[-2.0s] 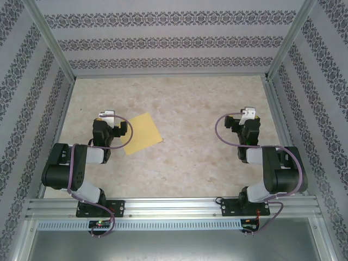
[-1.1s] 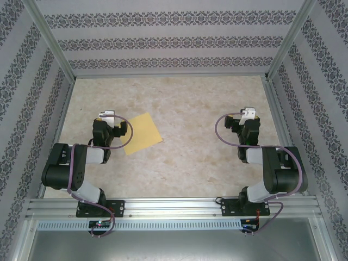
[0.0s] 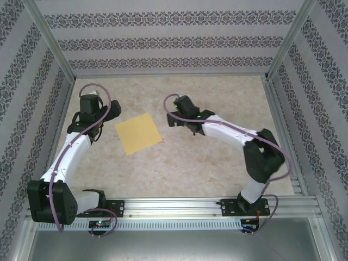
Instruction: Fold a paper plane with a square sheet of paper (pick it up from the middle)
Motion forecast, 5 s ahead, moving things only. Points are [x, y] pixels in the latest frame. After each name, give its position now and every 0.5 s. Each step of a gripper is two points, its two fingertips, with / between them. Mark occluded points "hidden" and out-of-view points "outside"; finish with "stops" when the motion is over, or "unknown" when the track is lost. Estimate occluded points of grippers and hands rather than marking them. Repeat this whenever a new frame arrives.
yellow paper sheet: [138, 133] [138, 133] [138, 133] [170, 137] [177, 138] [177, 138] [177, 138] [177, 136] [170, 136] [173, 136] [175, 135]
robot's left gripper: [97, 114]/[115, 106] [93, 115]/[112, 106] [93, 118]/[112, 110] [95, 120]/[113, 112] [98, 121]/[116, 112] [100, 121]/[118, 112] [100, 122]/[118, 114] [101, 123]/[118, 115] [105, 123]/[122, 115] [121, 129]/[134, 121] [133, 132]/[145, 125]
robot's right gripper: [172, 117]/[191, 114] [145, 125]/[162, 118] [150, 132]/[164, 123] [180, 136]/[196, 128] [173, 135]/[190, 128] [170, 139]/[185, 132] [171, 141]/[185, 135] [173, 139]/[185, 135] [164, 139]/[170, 138] [160, 130]/[164, 131] [170, 134]/[181, 135]

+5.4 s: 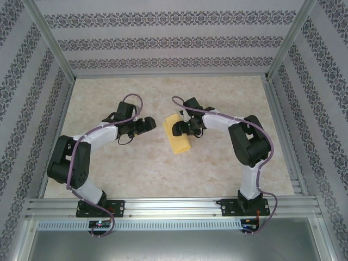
robot's left gripper: [141, 132]/[154, 126] [156, 130]/[161, 127] [168, 127]/[168, 127] [172, 127]/[172, 127] [171, 129]/[171, 129] [170, 129]/[171, 129] [168, 130]/[169, 130] [167, 130]/[167, 130] [167, 126]/[167, 125] stops

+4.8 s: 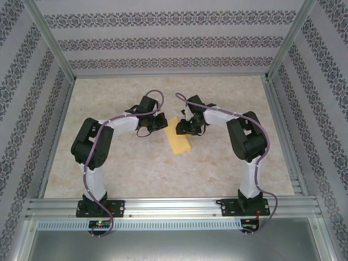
robot's left gripper: [166, 126]/[166, 126] [167, 127]/[167, 127] [169, 132]/[169, 131] stops
robot's right gripper: [177, 134]/[184, 135] [177, 135]/[184, 135] [177, 135]/[184, 135] [177, 134]/[184, 134] [178, 126]/[181, 126] [173, 129]/[173, 129] [174, 131]/[174, 131] [176, 131]/[176, 131] [185, 128]/[185, 128] [173, 127]/[173, 127] [178, 124]/[178, 124]

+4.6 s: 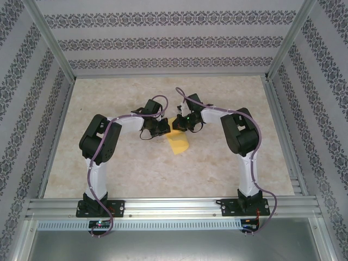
robot's right gripper: [173, 129]/[173, 129] [180, 122]/[180, 122] [175, 118]/[175, 118] [174, 120]/[175, 120] [180, 115]/[180, 115] [176, 126]/[176, 126] [178, 135]/[178, 135] [183, 139]/[183, 139] [177, 140]/[178, 140] [185, 147]/[185, 147] [183, 148]/[184, 149]

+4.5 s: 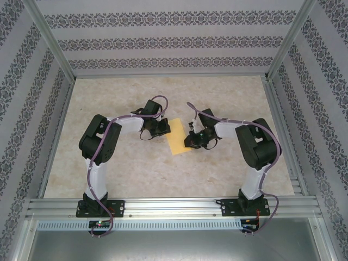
yellow paper sheet: [177, 136] [174, 136] [172, 135] [169, 134] [170, 135] [173, 137] stops
robot's left gripper: [168, 133]/[169, 133] [169, 132]/[169, 132] [148, 124]/[154, 122] [142, 134]/[152, 129] [153, 139]/[160, 134] [169, 143]/[173, 141] [180, 144]/[180, 143] [178, 147]/[178, 147] stops
robot's right gripper: [184, 147]/[185, 147] [183, 148]/[184, 148] [166, 147]/[167, 148] [170, 125]/[172, 126] [175, 130]/[176, 130] [177, 131]/[179, 132] [182, 131]/[182, 132] [180, 135]/[180, 135] [180, 137]/[180, 137] [180, 137]/[180, 137] [182, 134]/[182, 134]

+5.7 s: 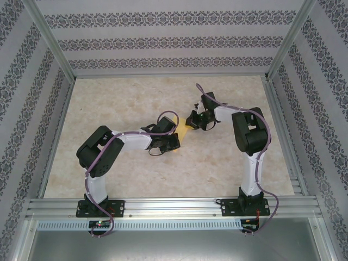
robot's left gripper: [178, 147]/[178, 147] [177, 148]/[178, 148] [178, 148]/[178, 148] [177, 148]/[177, 148] [177, 148]/[178, 148] [177, 148]/[178, 148] [180, 146]/[180, 146] [183, 141]/[183, 141] [182, 144]/[182, 144] [177, 151]/[178, 151] [174, 156]/[174, 156]
robot's right gripper: [186, 125]/[186, 126] [193, 114]/[194, 114] [183, 127]/[184, 127] [187, 124]/[187, 124] [192, 119]/[192, 119] [184, 126]/[184, 126] [183, 130]/[183, 130] stops

